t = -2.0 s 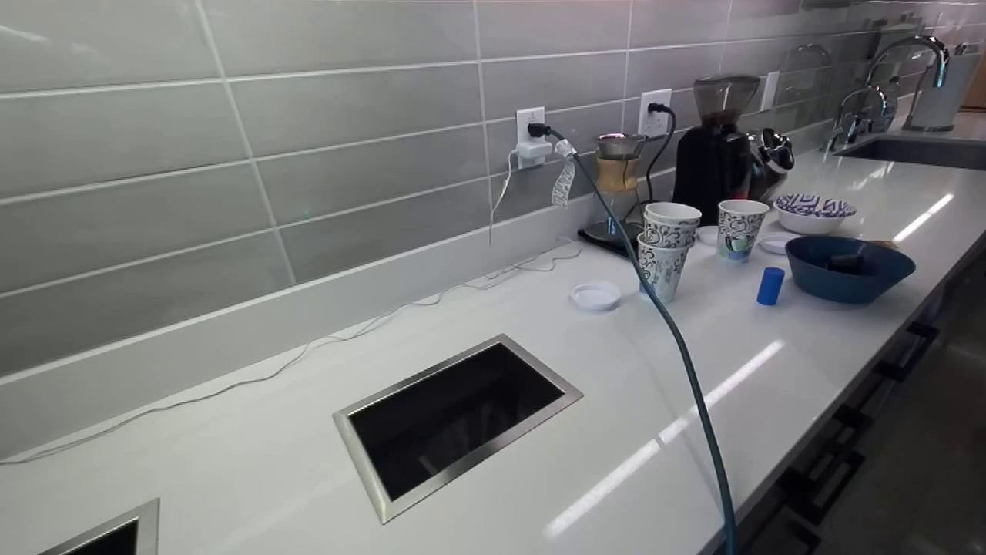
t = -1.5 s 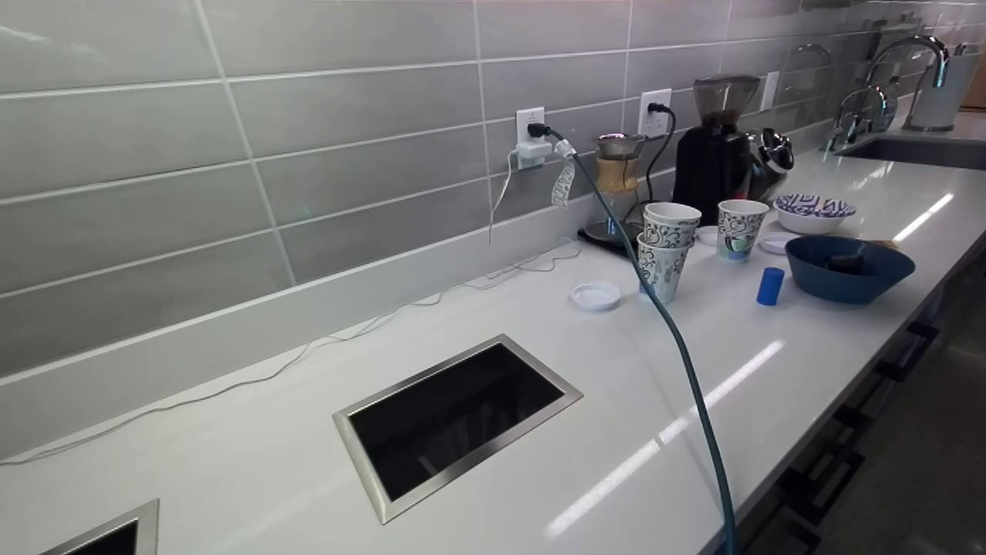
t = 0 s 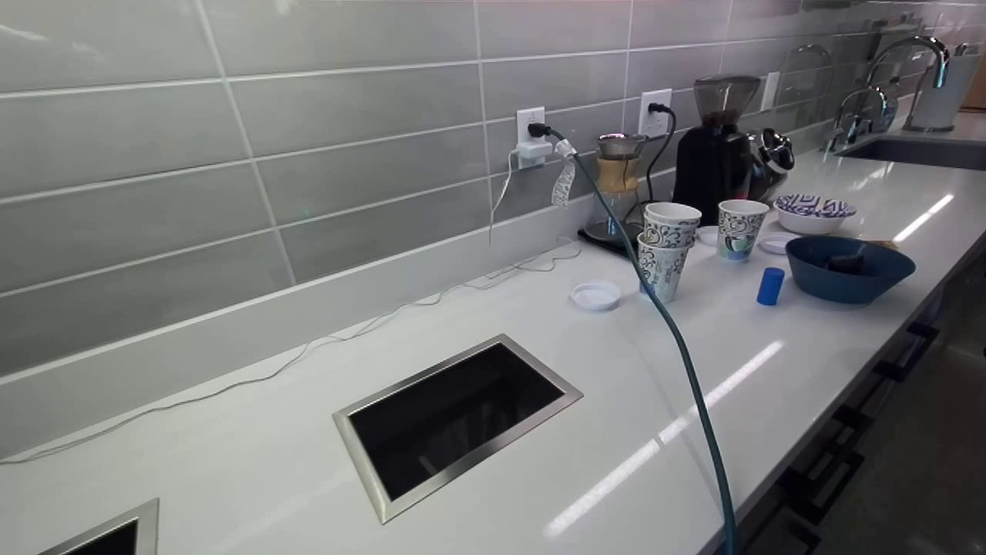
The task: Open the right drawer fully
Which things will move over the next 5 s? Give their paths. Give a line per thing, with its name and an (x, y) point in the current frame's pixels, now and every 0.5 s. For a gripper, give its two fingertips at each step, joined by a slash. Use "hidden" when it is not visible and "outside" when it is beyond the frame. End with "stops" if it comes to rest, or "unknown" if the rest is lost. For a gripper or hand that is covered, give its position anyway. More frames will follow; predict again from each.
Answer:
dark-fronted cutlery drawer: (872, 345) (872, 345) (872, 345) (872, 345) (872, 345) (872, 345) (873, 345) (885, 351) (902, 358) (921, 366) (934, 370)
black robot gripper: outside outside outside (955, 361)/(965, 335) (931, 360)/(940, 336) (911, 364)/(920, 341) (909, 363)/(914, 351) (933, 374)/(938, 366) (968, 387)/(972, 379) outside outside

